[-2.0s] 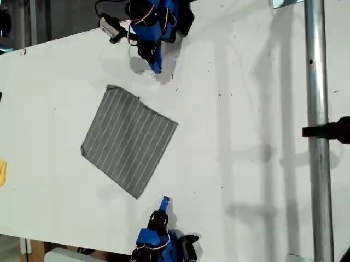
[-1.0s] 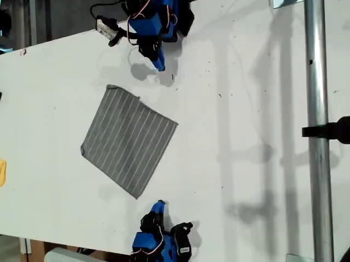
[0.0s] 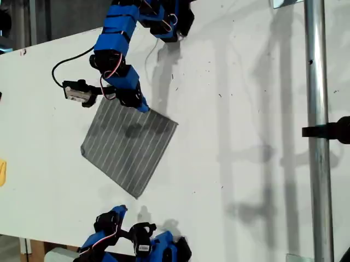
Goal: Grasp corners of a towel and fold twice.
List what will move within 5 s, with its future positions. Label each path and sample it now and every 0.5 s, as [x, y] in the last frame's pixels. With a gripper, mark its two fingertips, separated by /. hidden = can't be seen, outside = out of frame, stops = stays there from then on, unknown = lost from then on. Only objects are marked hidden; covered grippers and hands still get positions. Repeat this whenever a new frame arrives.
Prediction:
gray striped towel: [128, 141] [128, 141] [128, 141] [127, 141] [129, 140] [130, 139] [130, 139] [131, 141] [144, 144] [164, 148] [155, 147]
robot's left gripper: [123, 202]/[123, 202] [127, 203]/[127, 203] [128, 203]/[128, 203] [128, 203]/[128, 203] [134, 199]/[134, 203] [136, 191]/[134, 205] [144, 189]/[143, 202] [143, 188]/[143, 188] [157, 190]/[157, 190] [180, 198]/[179, 198] [146, 186]/[146, 187]
robot's right gripper: [144, 107]/[144, 107] [153, 117]/[157, 130] [163, 115]/[168, 127] [163, 118]/[164, 119] [167, 116]/[167, 116] [168, 116]/[169, 116] [169, 117]/[169, 117] [167, 119]/[168, 119] [178, 119]/[178, 119] [199, 115]/[199, 116] [165, 111]/[165, 111]

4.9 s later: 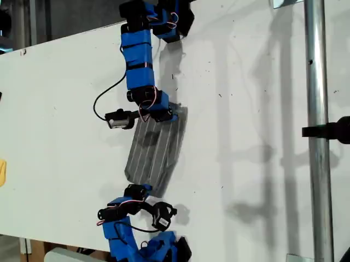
gray striped towel: [156, 148] [143, 143] [144, 141] [145, 142] [144, 142] [144, 142] [144, 142] [144, 141] [147, 131] [151, 122] [154, 121]
robot's left gripper: [151, 188]/[150, 188] [126, 174]/[126, 174] [126, 175]/[126, 176] [140, 174]/[140, 175] [140, 179]/[136, 191] [135, 202]/[135, 214] [157, 200]/[158, 203] [162, 197]/[162, 201] stops
robot's right gripper: [171, 111]/[171, 112] [132, 103]/[133, 103] [143, 102]/[143, 103] [159, 104]/[159, 104] [157, 96]/[161, 105] [156, 70]/[157, 90] [176, 53]/[170, 76] [160, 75]/[154, 95] [157, 100]/[154, 119] [154, 93]/[154, 94] [165, 55]/[165, 56]

